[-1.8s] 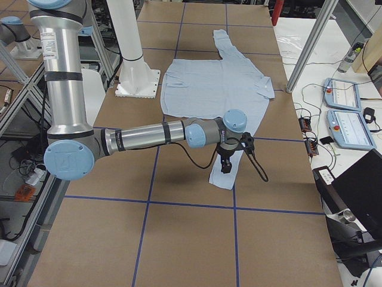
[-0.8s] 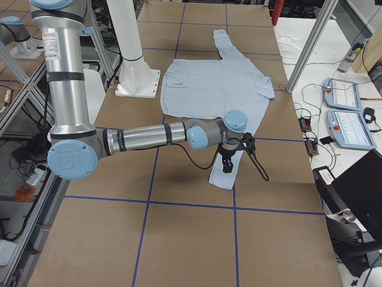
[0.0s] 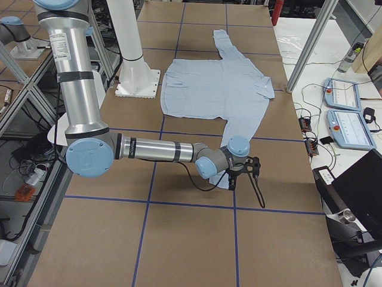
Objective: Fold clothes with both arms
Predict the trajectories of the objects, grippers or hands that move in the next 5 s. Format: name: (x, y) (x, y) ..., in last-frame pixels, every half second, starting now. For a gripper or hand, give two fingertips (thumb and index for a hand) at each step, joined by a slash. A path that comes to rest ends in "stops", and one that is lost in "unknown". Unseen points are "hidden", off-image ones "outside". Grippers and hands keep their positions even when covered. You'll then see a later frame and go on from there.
light blue shirt: (221, 95) (221, 95) (221, 95) (221, 95) (221, 94) (221, 93) (220, 91) (219, 89) (218, 87) stops
robot's right gripper: (232, 171)/(231, 187) (233, 178)/(232, 192) (231, 179)/(230, 194) (229, 180)/(228, 193) (229, 184)/(229, 185) (232, 157)/(232, 158) (230, 117)/(230, 117) (238, 88)/(238, 88) (238, 71)/(238, 71) (239, 66)/(239, 66) (238, 63)/(234, 67)

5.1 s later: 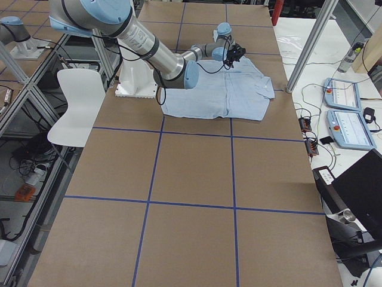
robot's left gripper: outside/(213, 0) (217, 8)/(215, 12) (222, 19)/(220, 22) (224, 26)/(222, 30) (223, 29)/(221, 32) (221, 31)/(220, 33) (222, 32)/(222, 32) (225, 31)/(225, 31) (225, 42)/(225, 42) (229, 65)/(229, 65) (227, 76)/(228, 76)
robot's right gripper: (238, 62)/(233, 67) (237, 58)/(228, 67) (234, 58)/(225, 68) (233, 63)/(224, 72) (233, 63)/(224, 73) (233, 62)/(224, 72) (233, 62)/(224, 72) (234, 73)/(226, 84) (239, 88)/(232, 100) (236, 101)/(229, 114) (231, 103)/(224, 116)

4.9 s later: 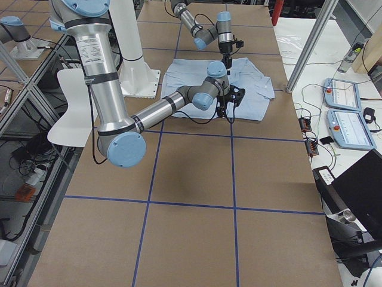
robot's left gripper: (228, 76)/(228, 76) (224, 69)/(226, 68) (218, 60)/(220, 59) (214, 56)/(215, 55) (213, 55)/(214, 55) (213, 55)/(213, 55) (212, 55)/(213, 55) (211, 55)/(212, 55) (204, 55)/(204, 56) (189, 51)/(190, 53) (179, 57)/(181, 60)
robot's right gripper: (231, 103)/(224, 116) (227, 101)/(220, 114) (204, 94)/(196, 105) (177, 96)/(168, 105) (173, 106)/(166, 114) (172, 109)/(165, 117) (170, 113)/(167, 116) (168, 111)/(168, 111) stops

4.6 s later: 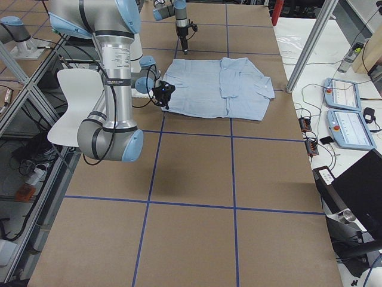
light blue shirt: (217, 89) (217, 89) (217, 89) (217, 89) (217, 89) (217, 89) (221, 88) (227, 88) (233, 88) (239, 88) (243, 88)
green-handled stick tool: hidden hidden hidden hidden hidden (41, 193) (48, 189) (56, 183) (60, 171) (64, 160) (66, 154)
hand on the left: outside outside outside outside outside (44, 173)/(37, 182) (52, 171)/(45, 179) (61, 165)/(55, 173) (63, 155)/(58, 162) (65, 145)/(61, 152) (66, 139)/(63, 145)
hand on the right: outside outside outside outside outside (51, 179)/(54, 183) (56, 175)/(57, 179) (62, 169)/(60, 173) (64, 158)/(64, 163) (67, 148)/(68, 154) (68, 142)/(70, 148)
robot's left gripper: (185, 53)/(186, 55) (179, 58)/(180, 61) (178, 60)/(180, 62) (176, 60)/(178, 63) (175, 61)/(176, 63) (174, 62)/(174, 62) (180, 56)/(180, 56) (213, 45)/(213, 45) (241, 41)/(241, 41) (250, 47)/(250, 47) (249, 53)/(249, 53)
robot's right gripper: (168, 109)/(168, 109) (168, 109)/(168, 109) (168, 109)/(168, 109) (168, 110)/(168, 110) (168, 109)/(168, 109) (168, 107)/(168, 107) (174, 99)/(174, 99) (196, 90)/(196, 90) (226, 96)/(225, 96) (248, 104)/(248, 104) (257, 109)/(257, 109)

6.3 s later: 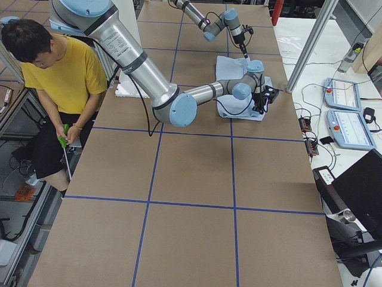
light blue shirt: (243, 89) (243, 89) (243, 89) (243, 89) (243, 89) (243, 89) (243, 89) (242, 88) (238, 88) (221, 93) (204, 98)
robot's left gripper: (247, 58)/(247, 58) (247, 57)/(247, 58) (246, 55)/(247, 57) (244, 52)/(245, 54) (244, 52)/(245, 54) (244, 52)/(245, 54) (244, 52)/(245, 54) (244, 52)/(245, 54) (244, 52)/(245, 54) (243, 52)/(244, 53) (233, 51)/(234, 52)
robot's right gripper: (262, 114)/(262, 114) (261, 113)/(261, 113) (261, 110)/(259, 113) (249, 102)/(241, 112) (233, 103)/(225, 114) (231, 107)/(224, 116) (229, 111)/(226, 115) (226, 109)/(226, 109) (210, 93)/(210, 93) (185, 96)/(185, 96) (160, 100)/(160, 100)

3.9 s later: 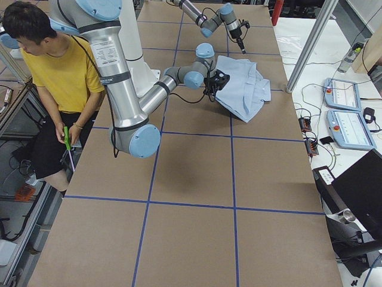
light blue shirt: (241, 87) (224, 92) (207, 97) (193, 101) (187, 102) (187, 103) (187, 102) (188, 101) (190, 99) (198, 95) (207, 90)
hand on the left: (64, 136)/(64, 143) (64, 136)/(64, 143) (64, 136)/(64, 143) (64, 136)/(64, 143) (64, 136)/(63, 143) (64, 136)/(63, 143) (64, 136)/(63, 144) (64, 137)/(63, 144) (64, 137)/(63, 144) (64, 141)/(64, 148) (64, 147)/(67, 153)
robot's left gripper: (244, 52)/(245, 54) (244, 52)/(245, 53) (235, 51)/(236, 52) (214, 55)/(215, 55) (202, 61)/(203, 61) (197, 65)/(198, 66) (194, 69)/(195, 69) (195, 69)/(195, 69) (202, 67)/(202, 67) (225, 67)/(225, 67) (241, 70)/(241, 70)
robot's right gripper: (213, 95)/(213, 95) (188, 95)/(188, 95) (163, 99)/(163, 99) (146, 104)/(146, 104) (139, 105)/(139, 105) (143, 100)/(136, 107) (148, 100)/(139, 108) (149, 102)/(140, 109) (151, 103)/(141, 111) (155, 102)/(145, 110) (166, 99)/(156, 107)

